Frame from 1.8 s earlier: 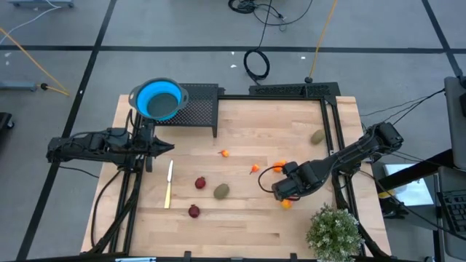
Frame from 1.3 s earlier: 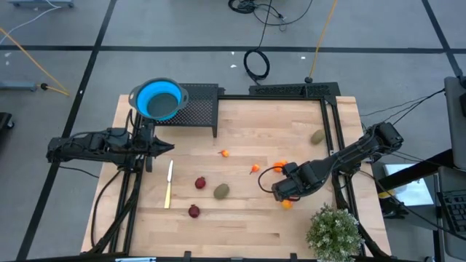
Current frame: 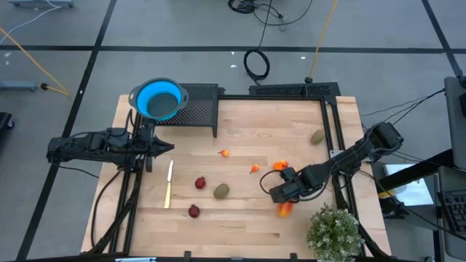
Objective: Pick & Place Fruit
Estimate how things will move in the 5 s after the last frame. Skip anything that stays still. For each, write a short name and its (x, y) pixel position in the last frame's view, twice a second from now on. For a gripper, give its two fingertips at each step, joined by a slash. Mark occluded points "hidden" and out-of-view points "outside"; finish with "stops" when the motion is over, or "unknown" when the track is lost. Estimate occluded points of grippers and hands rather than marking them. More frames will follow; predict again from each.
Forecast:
red-orange mango: (286, 204) (288, 206) (289, 207) (282, 207) (266, 186) (261, 173) (256, 161) (253, 151) (252, 148) (249, 150) (255, 166)
robot's right gripper: (277, 199)/(293, 194) (280, 202)/(295, 197) (282, 203)/(293, 199) (275, 204)/(283, 201) (261, 184)/(266, 180) (257, 177)/(260, 167) (252, 167)/(254, 154) (250, 158)/(253, 144) (249, 149)/(253, 136) (245, 148)/(246, 142) (265, 171)/(255, 161)

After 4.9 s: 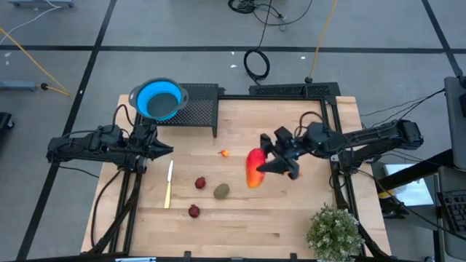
red-orange mango: (256, 167) (251, 161) (246, 154) (241, 147) stops
robot's left gripper: (174, 150)/(174, 151) (174, 150)/(174, 151) (176, 150)/(176, 151) (196, 152)/(195, 153) (213, 154)/(213, 155) (229, 157)/(229, 157) (228, 153)/(229, 159) (232, 151)/(232, 164) (234, 146)/(235, 161) (240, 146)/(241, 160) (240, 149)/(241, 157)
robot's right gripper: (258, 168)/(250, 159) (289, 174)/(274, 164) (255, 162)/(249, 152) (239, 148)/(240, 139) (237, 145)/(240, 135) (237, 146)/(240, 137) stops

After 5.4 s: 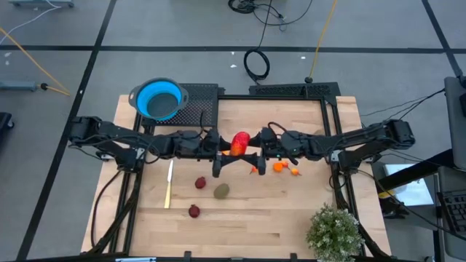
red-orange mango: (240, 145) (236, 139) (225, 126) (212, 114) (197, 99) (181, 93) (168, 89) (164, 95) (160, 99) (157, 101) (158, 103)
robot's left gripper: (239, 149)/(240, 158) (236, 144)/(239, 152) (224, 129)/(228, 137) (212, 117)/(218, 124) (193, 105)/(201, 110) (177, 97)/(187, 101) (160, 97)/(170, 99) (157, 100)/(167, 102) (156, 102)/(166, 104) (150, 105)/(159, 107) (151, 107)/(160, 109)
robot's right gripper: (238, 155)/(241, 143) (248, 159)/(250, 149) (257, 152)/(257, 149) (272, 148)/(272, 148) (283, 141)/(283, 141) (285, 134)/(285, 134) stops

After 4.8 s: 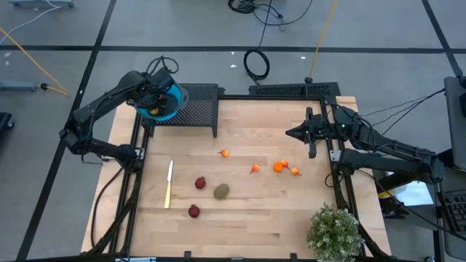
robot's left gripper: (150, 108)/(160, 110) (153, 106)/(163, 108) (152, 107)/(165, 109) (153, 90)/(167, 92) (155, 91)/(163, 94) (163, 94)/(164, 95) (178, 106)/(178, 106) (180, 116)/(180, 116) (178, 129)/(178, 129) (173, 131)/(173, 131) (172, 131)/(172, 131)
robot's right gripper: (286, 132)/(286, 132) (286, 132)/(286, 132) (286, 132)/(286, 132) (286, 132)/(286, 132) (286, 132)/(286, 132) (283, 132)/(283, 131) (281, 125)/(281, 125) (285, 115)/(286, 115) (292, 114)/(292, 114) (309, 122)/(310, 122) (312, 129)/(319, 128)

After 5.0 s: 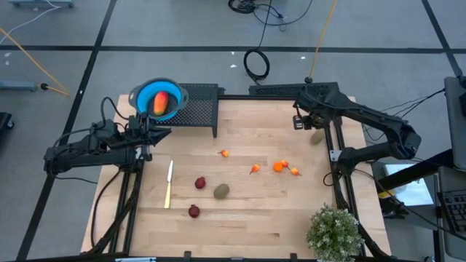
brown kiwi: (317, 137) (317, 137) (317, 137) (317, 137) (318, 135) (316, 134) (289, 118) (280, 96) (284, 96) (285, 107) (284, 116)
robot's right gripper: (312, 128)/(318, 127) (316, 135)/(329, 135) (313, 132)/(327, 135) (314, 137)/(328, 140) (312, 135)/(325, 140) (312, 136)/(321, 139) (279, 117)/(285, 121) (277, 91)/(275, 91) (284, 98)/(281, 90) (283, 112)/(281, 99) (283, 122)/(281, 108)

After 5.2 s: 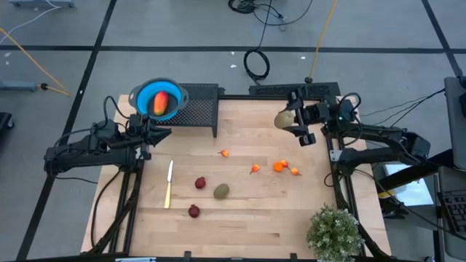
brown kiwi: (284, 120) (288, 121) (293, 122) (265, 115) (265, 110) (259, 116) (252, 122) (246, 128) (245, 131) stops
robot's left gripper: (173, 131)/(173, 132) (173, 131)/(173, 132) (173, 132)/(173, 133) (173, 130)/(173, 131) (178, 125)/(178, 125) (196, 124)/(196, 125) (212, 125)/(212, 126) (226, 126)/(227, 127) (235, 124)/(236, 134) (237, 122)/(239, 137) (243, 124)/(244, 139)
robot's right gripper: (284, 126)/(280, 113) (302, 135)/(293, 123) (295, 125)/(285, 115) (262, 116)/(261, 110) (260, 114)/(264, 105) (258, 120)/(262, 109) (252, 121)/(255, 109) (243, 133)/(243, 122) (243, 137)/(242, 126) (243, 139)/(241, 128) (240, 143)/(239, 132)

